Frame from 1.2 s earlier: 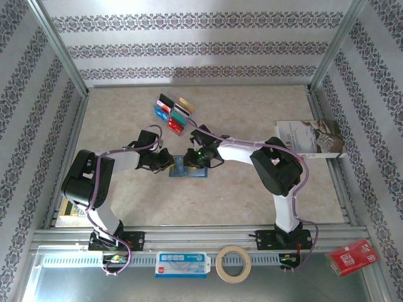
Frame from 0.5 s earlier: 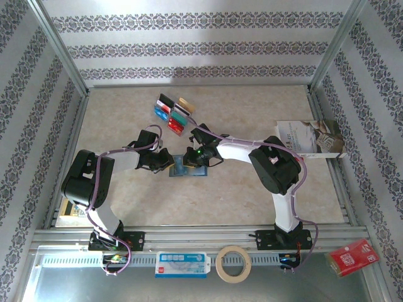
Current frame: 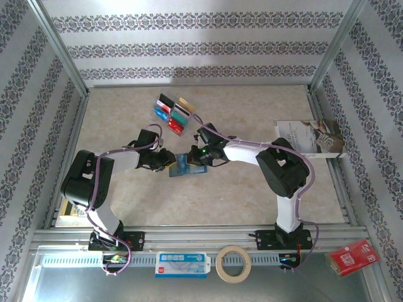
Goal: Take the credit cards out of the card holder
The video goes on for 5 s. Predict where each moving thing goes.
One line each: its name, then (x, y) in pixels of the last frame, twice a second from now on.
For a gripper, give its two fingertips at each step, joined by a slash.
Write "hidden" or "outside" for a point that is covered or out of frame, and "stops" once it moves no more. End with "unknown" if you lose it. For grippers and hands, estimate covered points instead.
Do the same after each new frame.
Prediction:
blue credit card: (183, 164) (190, 162) (188, 154) (183, 142) (183, 135) (183, 134) (183, 134) hidden hidden hidden hidden
robot's left gripper: (173, 162)/(176, 160) (172, 163)/(176, 160) (172, 154)/(182, 145) (178, 151)/(184, 144) (180, 145)/(182, 141) (179, 142)/(180, 141) (177, 140)/(177, 140) (161, 130)/(162, 129) (162, 116)/(162, 116) (162, 114)/(162, 114) (165, 115)/(165, 114)
robot's right gripper: (187, 162)/(187, 162) (194, 161)/(194, 161) (193, 153)/(193, 153) (187, 140)/(188, 141) (187, 136)/(187, 136) (188, 136)/(188, 136) (188, 135)/(192, 140) (197, 137)/(209, 146) (203, 141)/(218, 149) stops

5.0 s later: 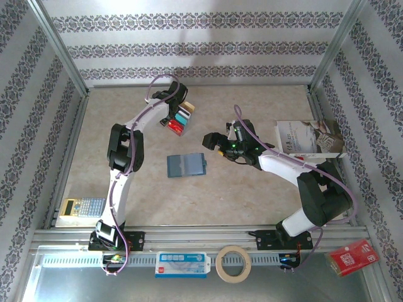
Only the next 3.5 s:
robot's left gripper: (165, 115)/(165, 114) (163, 117)/(168, 112) (164, 116)/(170, 111) (144, 112)/(155, 103) (109, 127)/(133, 118) (96, 145)/(119, 138) (108, 143)/(130, 140) (118, 142)/(139, 141)
robot's right gripper: (203, 143)/(217, 150) (202, 144)/(215, 152) (202, 144)/(215, 153) (202, 144)/(216, 152) (227, 117)/(248, 120) (275, 134)/(298, 142) (272, 138)/(294, 143) (263, 136)/(284, 138)

